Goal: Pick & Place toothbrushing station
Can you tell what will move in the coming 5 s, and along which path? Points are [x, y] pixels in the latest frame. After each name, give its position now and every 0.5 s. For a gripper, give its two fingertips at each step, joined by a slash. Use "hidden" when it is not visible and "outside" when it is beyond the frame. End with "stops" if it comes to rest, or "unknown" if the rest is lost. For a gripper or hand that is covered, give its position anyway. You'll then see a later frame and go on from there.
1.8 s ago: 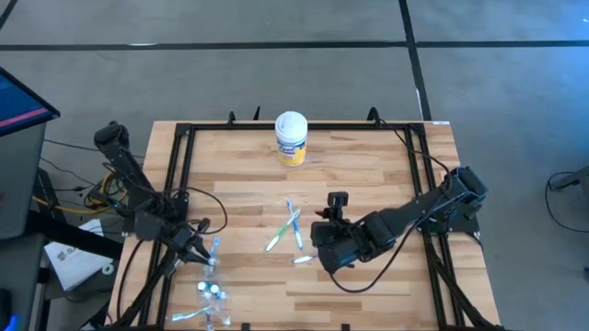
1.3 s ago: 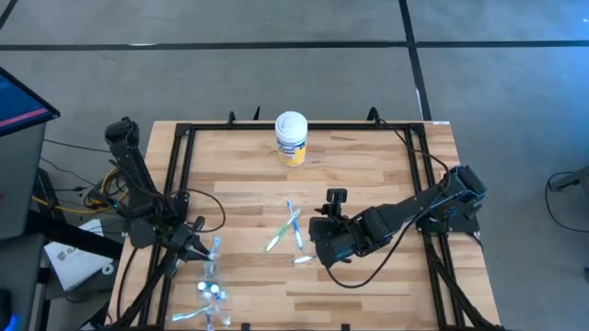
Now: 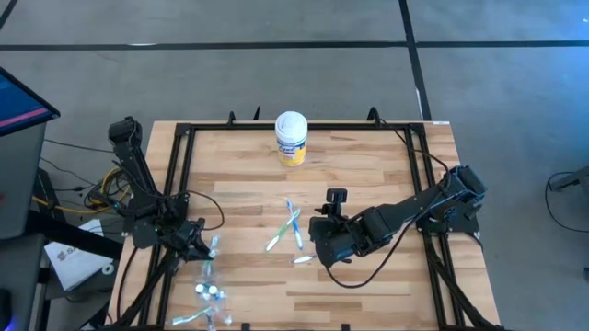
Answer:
purple and white toothbrush: [316, 257] [316, 257] [316, 257] [316, 257] [316, 257] [316, 257] [316, 257] [316, 255] [315, 251] [311, 243] [298, 239]
robot's left gripper: [215, 257]/[214, 258] [215, 255]/[210, 263] [211, 255]/[204, 265] [215, 229]/[211, 240] [220, 215]/[218, 225] [224, 210]/[222, 219] [230, 208]/[228, 217] [239, 208]/[237, 218] [244, 211]/[242, 220] [244, 212]/[242, 221] [245, 207]/[243, 215]
robot's right gripper: [314, 218]/[315, 210] [314, 218]/[315, 210] [314, 220]/[315, 211] [315, 244]/[315, 235] [327, 252]/[327, 244] [331, 255]/[331, 247] [331, 257]/[331, 249] [332, 260]/[332, 252] [332, 256]/[332, 255] [330, 242]/[330, 242] [319, 232]/[319, 232]

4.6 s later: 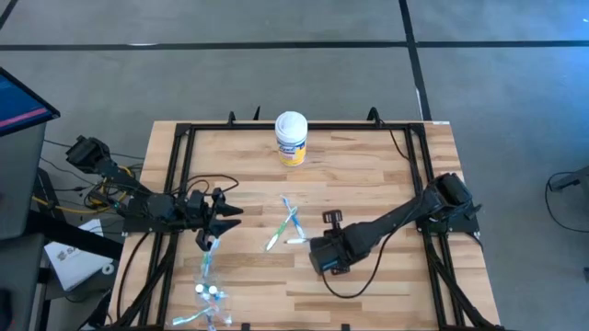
purple and white toothbrush: [308, 240] [295, 239] [289, 238] [287, 240] [286, 241] [284, 243] [278, 242] stops
robot's left gripper: [244, 212]/[241, 221] [246, 207]/[244, 214] [265, 210]/[263, 215] [290, 219]/[288, 223] [298, 226]/[297, 228] [298, 227]/[296, 229] [297, 229]/[295, 232] [295, 234]/[294, 235] [293, 238]/[293, 238] stops
robot's right gripper: [327, 239]/[327, 239] [317, 231]/[317, 231] [312, 226]/[312, 226] [308, 225]/[308, 225] [306, 226]/[306, 226] [302, 227]/[302, 227] [297, 227]/[297, 227] [294, 228]/[294, 228] [293, 229]/[293, 229] [296, 236]/[294, 233] [301, 243]/[298, 234]

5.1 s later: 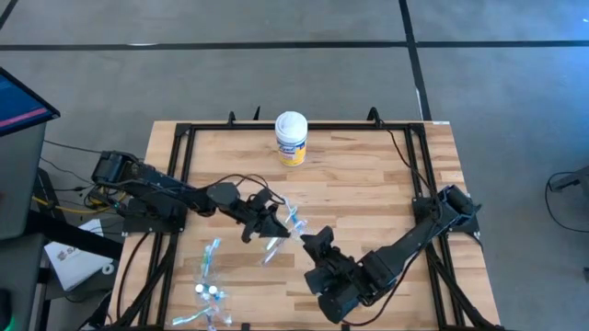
purple and white toothbrush: [279, 245] [255, 239] [235, 256] [220, 267] [212, 271] [206, 274] [209, 274] [209, 275] [210, 271] stops
robot's left gripper: [291, 236]/[290, 236] [261, 232]/[261, 232] [235, 246]/[234, 247] [223, 264]/[222, 264] [209, 271]/[209, 272] [202, 272]/[202, 273] [207, 272]/[206, 273] [206, 271]/[206, 272] [211, 265]/[211, 266] stops
robot's right gripper: [303, 244]/[301, 236] [312, 242]/[311, 234] [315, 239]/[315, 230] [314, 239]/[315, 230] stops

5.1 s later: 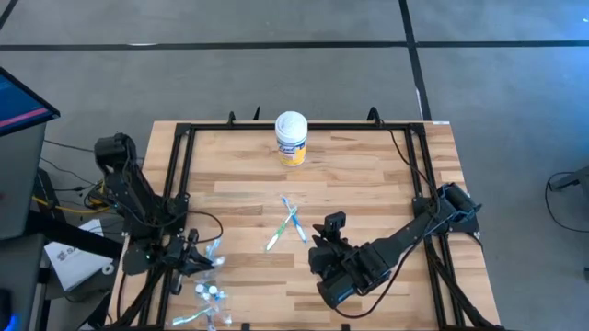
robot's left gripper: [214, 265]/[214, 266] [216, 267]/[215, 267] [216, 265]/[215, 269] [217, 262]/[215, 270] [215, 257]/[212, 269] [213, 245]/[210, 258] [214, 231]/[213, 242] [222, 221]/[222, 232] stops
robot's right gripper: [313, 235]/[313, 226] [313, 235]/[313, 226] [313, 235]/[313, 225] [312, 234]/[313, 225] [308, 241]/[308, 231] [302, 247]/[301, 237] [298, 231]/[298, 222] [298, 216]/[298, 208] [297, 207]/[297, 199] [298, 210]/[298, 202] [297, 206]/[297, 204]

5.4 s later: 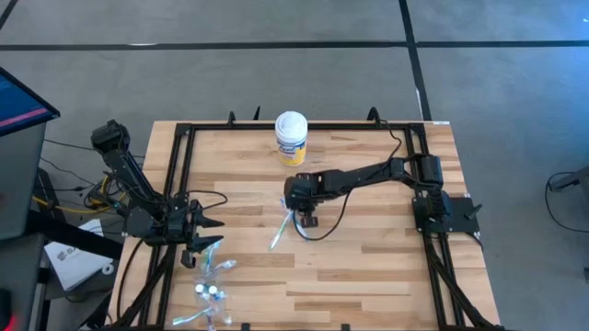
green and white toothbrush: [283, 228] [278, 227] [269, 219] [262, 219] [257, 221] [256, 223] [258, 225] [254, 226] [248, 225] [244, 225] [232, 230]
robot's left gripper: [224, 225]/[223, 236] [224, 225]/[223, 236] [224, 224]/[223, 234] [234, 212]/[233, 221] [248, 215]/[246, 223] [254, 217]/[251, 225] [261, 220]/[258, 229] [267, 222]/[267, 225] [264, 226]/[264, 226] [264, 227]/[264, 227] [246, 226]/[246, 226]
robot's right gripper: [297, 206]/[297, 206] [291, 202]/[291, 202] [274, 200]/[274, 200] [265, 203]/[265, 203] [262, 204]/[262, 204] [262, 206]/[262, 206] [261, 207]/[261, 207] [262, 209]/[262, 209] [262, 212]/[262, 212] [263, 222]/[262, 219] [268, 227]/[267, 216]

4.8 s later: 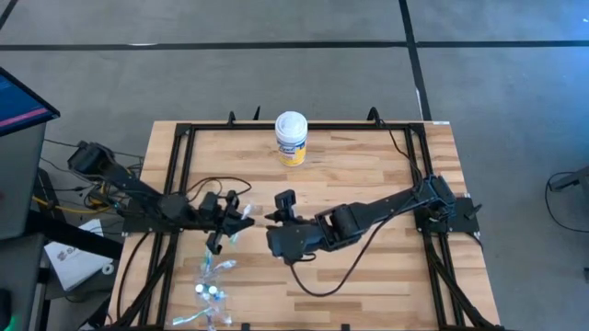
green and white toothbrush: [241, 224] [219, 238] [205, 251] [199, 257] [193, 256] [191, 255] [189, 243] [190, 234] [180, 243] [178, 257] [183, 260]
robot's left gripper: [256, 223]/[256, 223] [232, 237]/[232, 237] [215, 252]/[215, 253] [211, 263]/[211, 263] [203, 260]/[203, 260] [201, 256]/[201, 256] [198, 245]/[198, 246] [199, 229]/[199, 230] [185, 254]/[185, 254] [182, 268]/[182, 268] [186, 270]/[186, 271]

